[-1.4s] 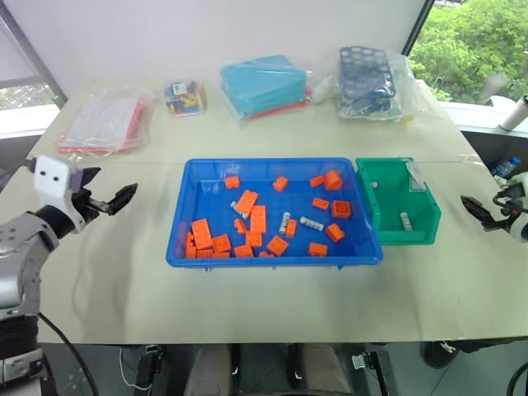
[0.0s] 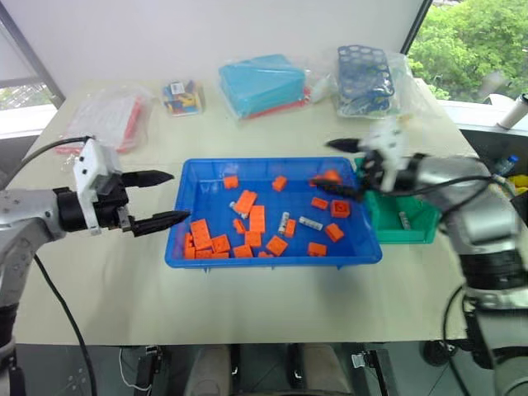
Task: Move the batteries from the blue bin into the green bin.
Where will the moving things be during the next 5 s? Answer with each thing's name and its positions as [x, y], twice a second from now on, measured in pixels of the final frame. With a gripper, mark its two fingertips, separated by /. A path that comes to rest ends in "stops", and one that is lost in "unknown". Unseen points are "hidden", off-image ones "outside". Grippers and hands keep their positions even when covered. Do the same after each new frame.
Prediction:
white battery: [239, 210] [237, 210] [234, 210] [235, 207] [235, 206] [233, 206] [233, 206] [233, 207] hidden [382, 172] hidden
long orange brick: [246, 202] [244, 202] [242, 199] [249, 191] hidden hidden hidden hidden [254, 188] stops
left gripper: [174, 177]/[191, 214] [183, 196]/[197, 234] [182, 192]/[197, 230] [179, 189]/[196, 227] [184, 192]/[200, 230] [184, 191]/[200, 229] [185, 188]/[200, 227] [187, 186]/[202, 226] [201, 194]/[213, 235] [216, 198]/[225, 239] [217, 196]/[227, 237]
right gripper: [324, 144]/[309, 181] [256, 174]/[247, 212] [246, 181]/[238, 213] [246, 185]/[241, 196] [225, 194]/[219, 209] [225, 199]/[221, 216] [227, 202]/[221, 214] [229, 201]/[226, 209] [266, 185]/[261, 191] [371, 166]/[363, 173] [346, 152]/[327, 172]

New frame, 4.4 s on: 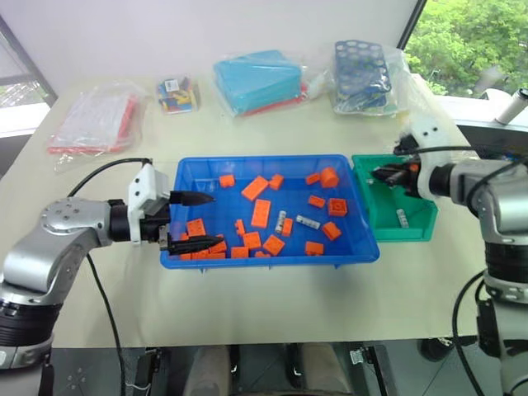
white battery: [280, 221] [280, 221] [282, 220] [283, 220] [286, 218] [353, 190] hidden hidden hidden hidden hidden
white battery: [308, 222] [308, 222] hidden hidden hidden [309, 219] [309, 219] [311, 220] [312, 220] [310, 221] [361, 189]
left gripper: [215, 199]/[224, 239] [217, 197]/[226, 237] [213, 197]/[224, 238] [211, 197]/[221, 237] [212, 191]/[222, 232] [215, 191]/[225, 232] [219, 193]/[227, 233] [216, 196]/[225, 236] [211, 196]/[222, 236] [212, 189]/[223, 229] [214, 187]/[225, 227]
right gripper: [376, 168]/[370, 173] [351, 155]/[334, 173] [296, 193]/[282, 217] [285, 210]/[273, 234] [287, 213]/[277, 229] [354, 185]/[341, 199] [393, 164]/[368, 181] [355, 180]/[330, 204] [321, 204]/[301, 230] [313, 215]/[302, 229] [363, 187]/[355, 194]

